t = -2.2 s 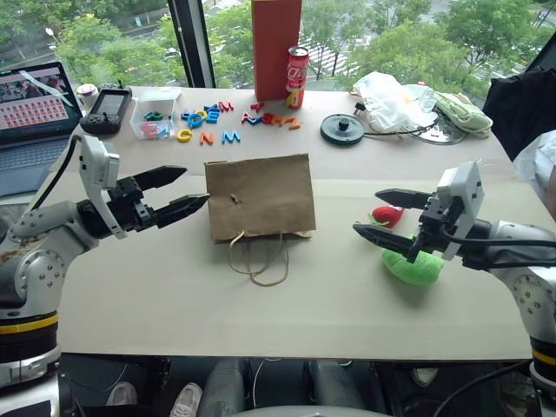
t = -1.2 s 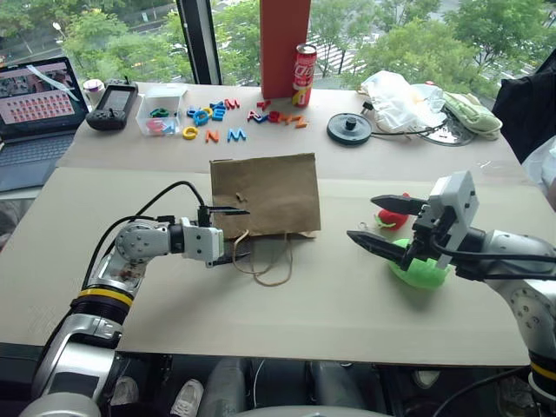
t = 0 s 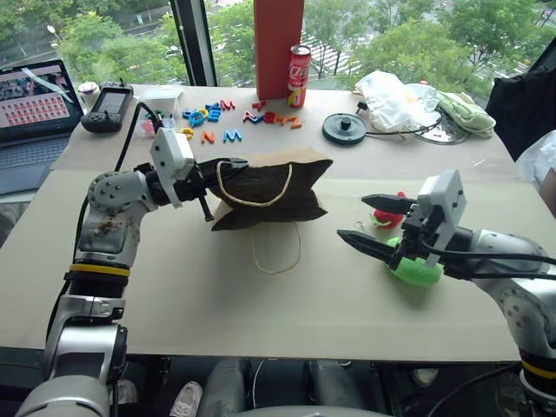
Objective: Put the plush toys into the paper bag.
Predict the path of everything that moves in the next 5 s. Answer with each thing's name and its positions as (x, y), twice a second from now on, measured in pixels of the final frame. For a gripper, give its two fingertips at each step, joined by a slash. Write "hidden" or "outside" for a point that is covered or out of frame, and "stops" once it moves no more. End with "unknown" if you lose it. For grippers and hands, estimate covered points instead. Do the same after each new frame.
brown paper bag: (271, 191) (282, 192) (286, 192) (286, 192) (280, 188) (277, 184) (280, 184) (284, 186) (288, 186) (290, 186) (293, 186)
green plush toy: (414, 262) (414, 262) (414, 261) (412, 260) (412, 260) (414, 261) (416, 260) (417, 257) (407, 235) (379, 202) (343, 190)
left gripper: (248, 162)/(248, 165) (259, 166)/(259, 171) (267, 168)/(266, 172) (272, 161)/(271, 166) (266, 163)/(265, 168) (262, 174)/(260, 179) (268, 169)/(266, 173) (273, 164)/(271, 168) (276, 159)/(274, 164) (277, 157)/(276, 161) (280, 157)/(278, 161)
right gripper: (361, 199)/(337, 232) (325, 202)/(310, 221) (298, 205)/(292, 216) (282, 220)/(277, 228) (289, 217)/(284, 225) (323, 211)/(316, 220) (380, 234)/(365, 253) (413, 247)/(398, 267) (405, 231)/(394, 244) (380, 201)/(367, 217) (341, 187)/(330, 202)

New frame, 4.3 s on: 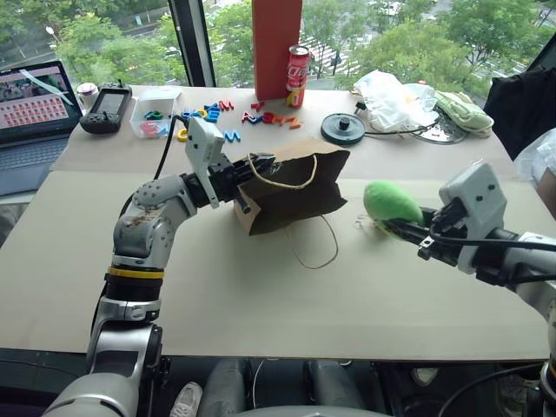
green plush toy: (394, 207) (357, 195) (321, 183) (298, 179) (281, 194) (281, 191) (281, 191) (283, 190) (281, 191) (279, 192) (277, 193)
red chili plush toy: (389, 212) hidden hidden hidden (393, 214) (388, 211) (391, 210) (403, 189) (394, 185) (352, 210) (322, 195)
right gripper: (395, 207)/(381, 222) (357, 192)/(345, 208) (318, 178)/(308, 194) (301, 163)/(288, 186) (323, 165)/(307, 194) (385, 194)/(366, 222) (394, 197)/(378, 218) (404, 184)/(395, 195) (398, 186)/(389, 194) (362, 214)/(354, 223) (334, 200)/(326, 208)

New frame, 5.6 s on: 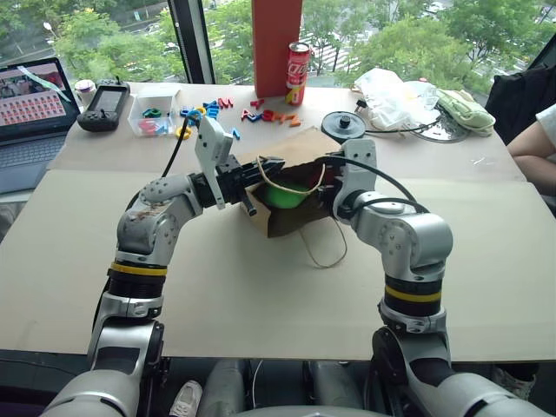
brown paper bag: (295, 182) (297, 185) (297, 186) (297, 186) (295, 183) (285, 174) (293, 183) (293, 185) stops
green plush toy: (286, 189) (285, 193) (284, 195) (284, 194) (285, 191) (286, 175) (292, 186) (291, 189) (288, 189) (286, 188) (283, 187)
red chili plush toy: (323, 183) (318, 194) (316, 195) (317, 194) (316, 189) (309, 152) (303, 157) (301, 162) (300, 165) (297, 165) (294, 164)
left gripper: (285, 161)/(283, 165) (286, 162)/(284, 167) (286, 163)/(284, 168) (287, 163)/(285, 168) (288, 162)/(286, 167) (278, 134)/(281, 138) (277, 156)/(279, 161) (258, 149)/(276, 156) (248, 167)/(269, 178) (251, 190)/(273, 207) (261, 203)/(282, 227)
right gripper: (328, 181)/(319, 192) (342, 175)/(317, 192) (330, 205)/(295, 229) (309, 228)/(283, 249) (300, 228)/(294, 233) (327, 158)/(321, 161) (322, 180)/(315, 184) (344, 152)/(316, 167) (348, 163)/(322, 186) (330, 180)/(316, 196) (306, 180)/(300, 185)

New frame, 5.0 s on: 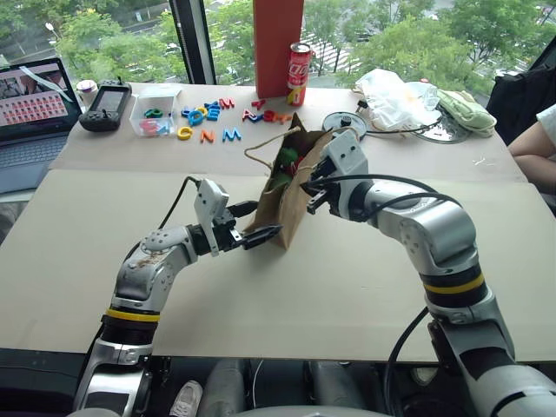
brown paper bag: (288, 185) (286, 183) (285, 178) (288, 176) (290, 175) (290, 193) (294, 224) (300, 250) (296, 247) stops
green plush toy: (283, 187) hidden hidden hidden hidden hidden hidden hidden hidden (289, 242) (289, 242)
red chili plush toy: (294, 164) (288, 160) (288, 157) (294, 153) hidden hidden hidden hidden (320, 237) (316, 235) (316, 235)
left gripper: (261, 203)/(282, 227) (264, 200)/(285, 225) (262, 190)/(284, 207) (265, 190)/(276, 197) (265, 187)/(269, 191) (257, 197)/(260, 201) (258, 222)/(260, 226) (264, 242)/(266, 251) (256, 227)/(259, 256) (238, 207)/(242, 248) (214, 189)/(213, 226)
right gripper: (306, 180)/(300, 185) (289, 184)/(284, 189) (288, 184)/(283, 189) (295, 190)/(291, 194) (329, 185)/(325, 188) (363, 176)/(360, 179) (378, 185)/(376, 187) (383, 200)/(382, 203) (378, 209)/(377, 212) stops

